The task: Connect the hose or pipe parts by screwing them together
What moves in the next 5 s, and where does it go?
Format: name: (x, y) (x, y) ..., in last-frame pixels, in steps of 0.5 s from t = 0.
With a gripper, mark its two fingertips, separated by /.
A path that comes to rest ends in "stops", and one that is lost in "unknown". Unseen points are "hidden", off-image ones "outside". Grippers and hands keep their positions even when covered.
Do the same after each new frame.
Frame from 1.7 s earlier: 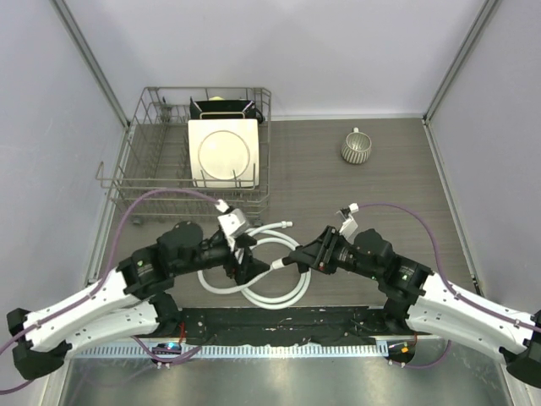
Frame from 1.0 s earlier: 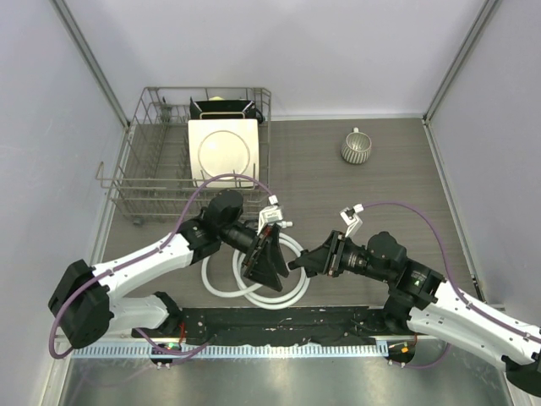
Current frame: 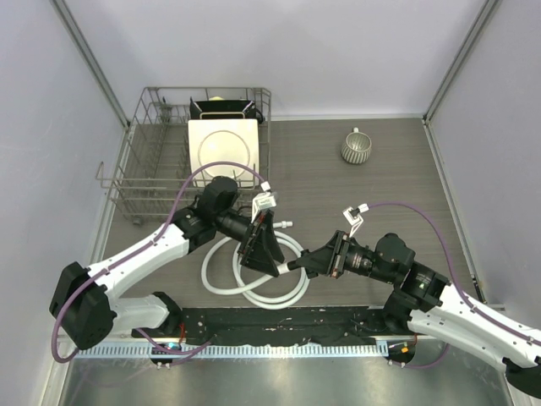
black T-shaped fitting: (303, 263) (300, 263) (298, 263) (296, 261) (299, 254) (302, 250) (292, 249) (286, 252) (288, 266) stops
robot's left gripper: (284, 261)/(279, 274) (284, 271)/(280, 279) (284, 277)/(283, 278) (282, 277)/(283, 280) (279, 261)/(282, 266) (279, 250)/(282, 255) (274, 254)/(277, 259) (272, 255)/(274, 260) (278, 277)/(278, 282) stops
robot's right gripper: (297, 260)/(300, 260) (294, 260)/(297, 260) (292, 260)/(294, 259) (287, 260)/(291, 263) (288, 251)/(292, 255) (290, 243)/(293, 248) (296, 241)/(300, 250) (308, 247)/(316, 242) (301, 271)/(300, 245) (293, 276)/(290, 262) (288, 258)/(290, 251)

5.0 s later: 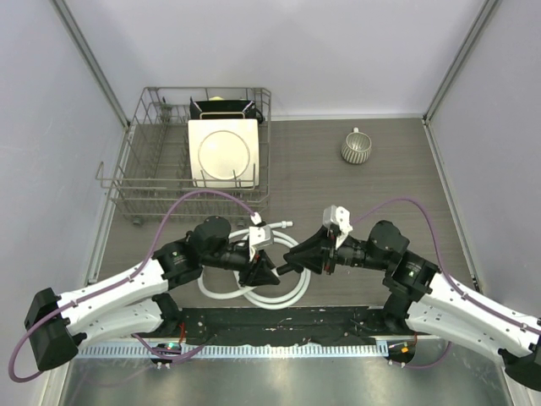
black T-shaped fitting: (291, 267) (291, 269) (292, 270) (292, 273) (292, 272) (289, 261) (286, 255) (289, 267) (290, 275) (291, 272) (290, 269)
robot's left gripper: (279, 274)/(280, 280) (279, 272)/(279, 277) (279, 278)/(279, 284) (279, 283)/(278, 288) (279, 280)/(279, 286) (278, 267)/(279, 273) (274, 258)/(276, 264) (277, 274)/(277, 279) (277, 282)/(276, 287) (278, 280)/(277, 285) (279, 277)/(278, 282)
robot's right gripper: (288, 257)/(289, 250) (286, 250)/(296, 239) (310, 265)/(315, 236) (307, 285)/(301, 256) (298, 286)/(293, 259) (288, 260)/(290, 252) (278, 246)/(294, 240) (316, 260)/(325, 225) (311, 264)/(309, 231) (307, 273)/(299, 243) (294, 274)/(288, 258)

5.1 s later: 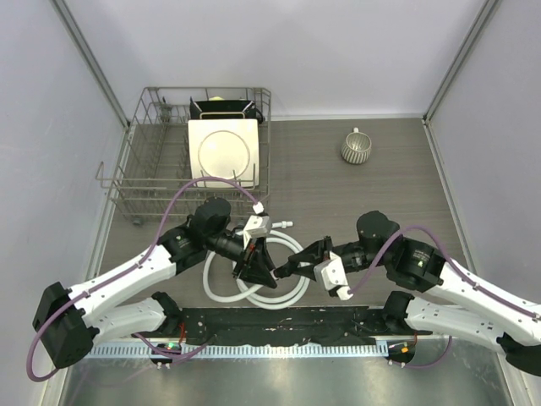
black T-shaped fitting: (290, 268) (283, 254) (281, 245) (285, 253) (286, 257) (284, 254) (284, 250) (289, 265) (288, 268) (287, 264) (287, 262)
robot's left gripper: (278, 278)/(277, 283) (274, 265)/(275, 271) (271, 254)/(272, 259) (275, 265)/(275, 271) (276, 270)/(276, 276) (273, 262)/(274, 268) (272, 257)/(273, 263) (276, 273)/(275, 278) (277, 276)/(276, 281) (277, 273)/(276, 279) (277, 271)/(276, 276)
robot's right gripper: (291, 269)/(288, 260) (286, 259)/(288, 251) (278, 262)/(290, 253) (309, 274)/(314, 236) (287, 275)/(285, 241) (276, 251)/(279, 244) (277, 252)/(293, 239) (308, 269)/(310, 231) (296, 269)/(292, 232) (288, 271)/(284, 241) (279, 250)/(280, 239)

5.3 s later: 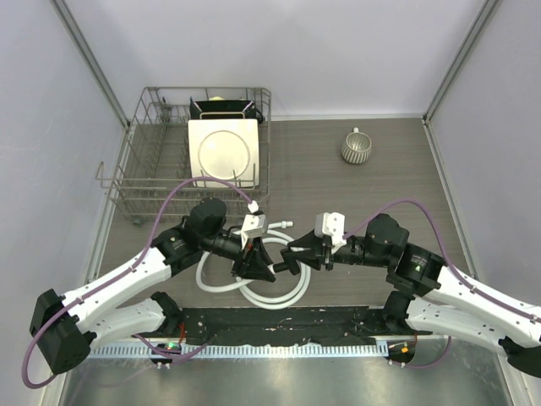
black T-shaped fitting: (288, 262) (288, 262) (288, 261) (289, 261) (287, 259) (286, 257) (286, 256) (279, 248) (276, 241) (279, 249) (282, 253)
robot's left gripper: (276, 272)/(275, 277) (276, 270)/(276, 275) (277, 270)/(276, 275) (277, 271)/(276, 276) (277, 267)/(276, 272) (277, 266)/(276, 271) (277, 267)/(276, 272) (270, 259)/(270, 264) (267, 251)/(268, 257) (271, 262)/(271, 268) (272, 265)/(272, 271)
robot's right gripper: (286, 254)/(287, 245) (287, 247)/(291, 238) (307, 263)/(310, 239) (299, 249)/(300, 244) (293, 262)/(293, 256) (291, 272)/(290, 241) (279, 267)/(279, 249) (267, 246)/(273, 241) (271, 247)/(288, 240) (305, 270)/(308, 234) (300, 268)/(295, 238)

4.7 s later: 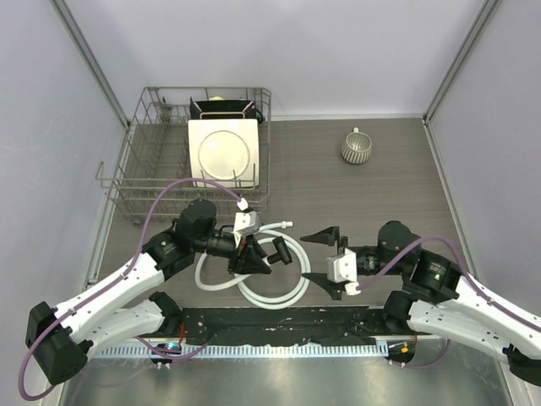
robot's left gripper: (271, 263)/(271, 269) (273, 266)/(272, 272) (273, 266)/(273, 271) (274, 265)/(273, 271) (273, 263)/(273, 268) (272, 260)/(272, 266) (271, 257)/(272, 262) (270, 252)/(270, 257) (272, 260)/(272, 265) (277, 263)/(275, 268) (279, 265)/(277, 269)
robot's right gripper: (302, 273)/(300, 239) (298, 267)/(292, 239) (289, 267)/(282, 241) (287, 263)/(281, 245) (283, 263)/(281, 251) (278, 259)/(280, 246) (273, 249)/(277, 240) (267, 244)/(281, 234) (304, 266)/(310, 232) (298, 260)/(295, 232) (291, 261)/(287, 239)

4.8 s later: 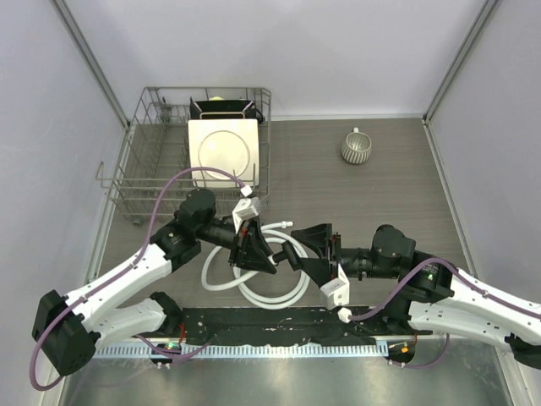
black T-shaped fitting: (288, 255) (288, 255) (283, 248) (278, 242) (279, 243) (281, 246) (282, 250) (282, 253) (286, 252) (287, 258) (281, 248)
robot's left gripper: (278, 264)/(276, 269) (280, 265)/(278, 269) (273, 256)/(273, 261) (267, 251)/(268, 257) (267, 251)/(268, 257) (272, 257)/(272, 262) (275, 265)/(275, 270) (276, 269)/(275, 273) (278, 267)/(277, 271) (276, 269)/(275, 273) (270, 252)/(270, 258)
robot's right gripper: (293, 260)/(290, 235) (286, 260)/(283, 251) (276, 253)/(277, 241) (269, 243)/(275, 236) (268, 246)/(285, 237) (300, 270)/(303, 235) (290, 258)/(288, 229) (287, 255)/(286, 244) (291, 269)/(284, 243) (286, 262)/(283, 253) (279, 253)/(280, 243)

